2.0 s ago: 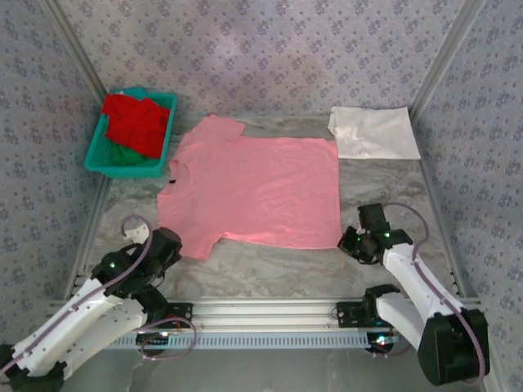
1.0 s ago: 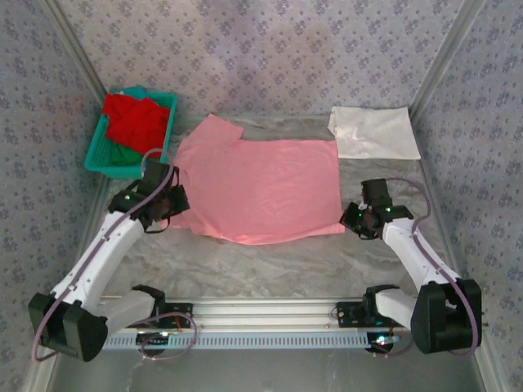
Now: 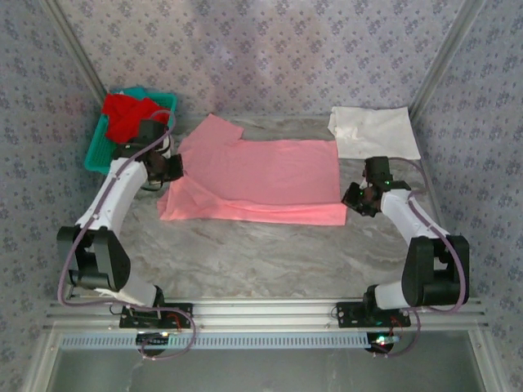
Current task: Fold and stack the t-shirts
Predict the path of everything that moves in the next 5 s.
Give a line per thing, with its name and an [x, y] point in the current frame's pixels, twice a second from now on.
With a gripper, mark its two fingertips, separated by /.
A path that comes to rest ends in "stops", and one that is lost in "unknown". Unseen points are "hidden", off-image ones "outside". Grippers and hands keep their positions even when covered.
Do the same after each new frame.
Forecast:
pink t-shirt: [250, 177] [250, 176] [250, 175] [250, 175] [250, 175] [251, 187] stops
robot's left gripper: [176, 174]/[176, 174] [176, 173]/[176, 173] [172, 155]/[181, 154] [175, 195]/[181, 193] [177, 206]/[182, 204] [176, 230]/[180, 228] [187, 213]/[194, 209] [196, 213]/[203, 210] [205, 208]/[205, 208] [207, 191]/[207, 191] [215, 177]/[215, 177]
robot's right gripper: [348, 203]/[349, 203] [345, 197]/[346, 198] [342, 172]/[349, 177] [320, 193]/[323, 194] [319, 207]/[323, 208] [330, 227]/[333, 228] [315, 205]/[323, 207] [292, 198]/[301, 197] stops

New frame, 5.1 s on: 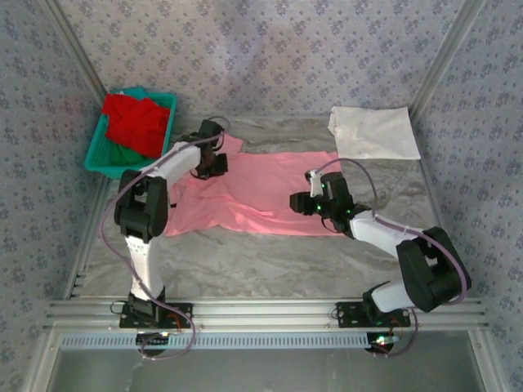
robot's left gripper: [219, 173]/[219, 173] [205, 182]/[212, 181] [194, 191]/[202, 188] [195, 192]/[203, 189] [197, 184]/[197, 184] [190, 191]/[199, 188] [191, 193]/[199, 189] [195, 188]/[195, 188] [200, 171]/[200, 171] [190, 177]/[202, 173] [184, 223]/[187, 222]
robot's right gripper: [290, 198]/[299, 197] [290, 199]/[299, 198] [289, 202]/[297, 201] [291, 196]/[299, 196] [291, 196]/[300, 196] [292, 196]/[300, 197] [290, 197]/[300, 197] [288, 199]/[301, 198] [287, 199]/[302, 198] [290, 197]/[304, 196] [326, 212]/[327, 212]

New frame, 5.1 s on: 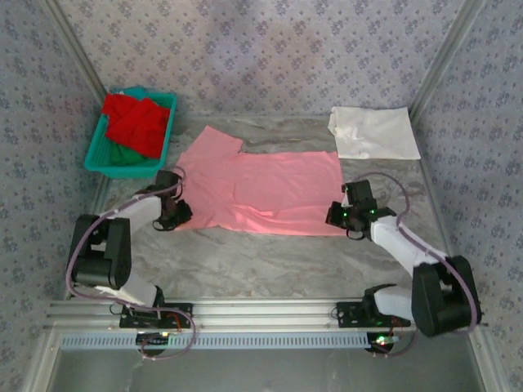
pink t-shirt: [253, 188] [254, 191] [254, 198] [254, 198] [253, 197] [258, 209] [259, 214] stops
robot's left gripper: [183, 221]/[186, 219] [177, 226]/[180, 224] [181, 238]/[185, 236] [185, 212]/[190, 209] [187, 211]/[191, 208] [189, 238]/[194, 235] [183, 180]/[192, 175] [194, 136]/[205, 132] [194, 150]/[206, 147] [197, 149]/[201, 149] [199, 152]/[202, 151]
robot's right gripper: [330, 215]/[330, 216] [333, 223]/[333, 223] [342, 234]/[342, 234] [321, 210]/[323, 211] [326, 216]/[328, 217] [340, 229]/[341, 230] [338, 193]/[345, 197] [322, 166]/[332, 170] [320, 169]/[330, 172] stops

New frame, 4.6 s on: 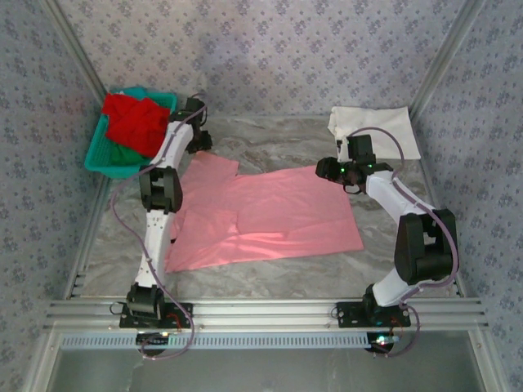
pink t-shirt: [259, 214] [259, 214] [259, 214] [259, 214] [259, 214] [259, 214] [259, 213] [269, 203] [269, 206] stops
robot's left gripper: [197, 151]/[205, 149] [201, 151]/[201, 151] [200, 141]/[200, 141] [202, 153]/[202, 153] [203, 150]/[203, 150] [201, 152]/[201, 152] [188, 150]/[188, 150] [195, 130]/[195, 130] [200, 142]/[200, 142] [184, 167]/[184, 167] [180, 174]/[180, 174]
robot's right gripper: [318, 169]/[329, 173] [318, 171]/[328, 174] [315, 161]/[326, 165] [322, 157]/[333, 161] [330, 159]/[341, 162] [336, 162]/[337, 162] [339, 157]/[339, 157] [351, 147]/[351, 147] [349, 153]/[350, 153] [354, 157]/[354, 157] [355, 157]/[355, 157]

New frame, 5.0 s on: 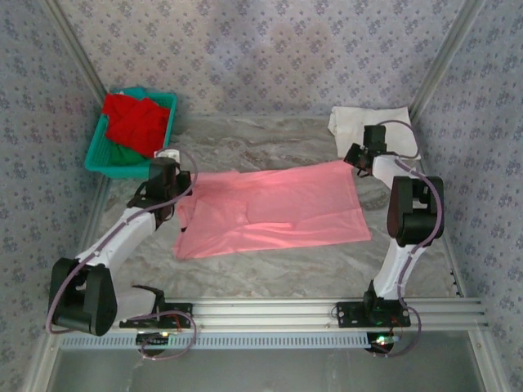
robot's left gripper: [181, 174]/[181, 174] [180, 184]/[180, 184] [178, 189]/[178, 189] [176, 204]/[181, 203] [195, 194]/[204, 194] [224, 194]/[234, 196] [231, 197]/[231, 197] [231, 217]/[234, 218] [211, 200]/[217, 200] [193, 200]/[199, 198] [192, 194]/[194, 193]
robot's right gripper: [355, 157]/[355, 157] [355, 165]/[355, 165] [357, 172]/[357, 172] [356, 182]/[361, 185] [328, 183]/[335, 185] [306, 198]/[315, 197] [309, 194]/[319, 193] [308, 196]/[318, 195] [307, 195]/[318, 195] [320, 184]/[327, 185] [326, 188]/[331, 190]

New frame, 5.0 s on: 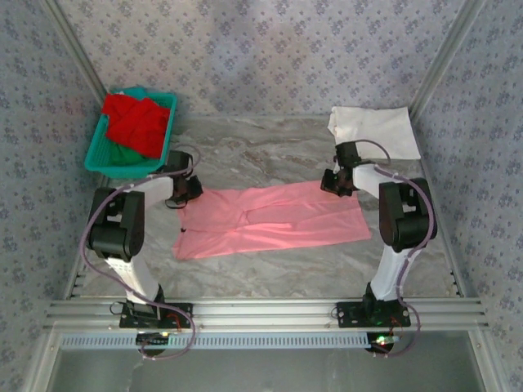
robot's left gripper: [193, 193]/[195, 192] [187, 205]/[188, 204] [189, 186]/[190, 186] [195, 191]/[196, 190] [189, 209]/[194, 206] [195, 228]/[198, 226] [196, 227]/[197, 226] [195, 226]/[196, 225] stops
robot's right gripper: [325, 187]/[330, 188] [338, 188]/[343, 191] [340, 187]/[346, 191] [329, 180]/[336, 183] [328, 182]/[335, 185] [324, 183]/[331, 186] stops

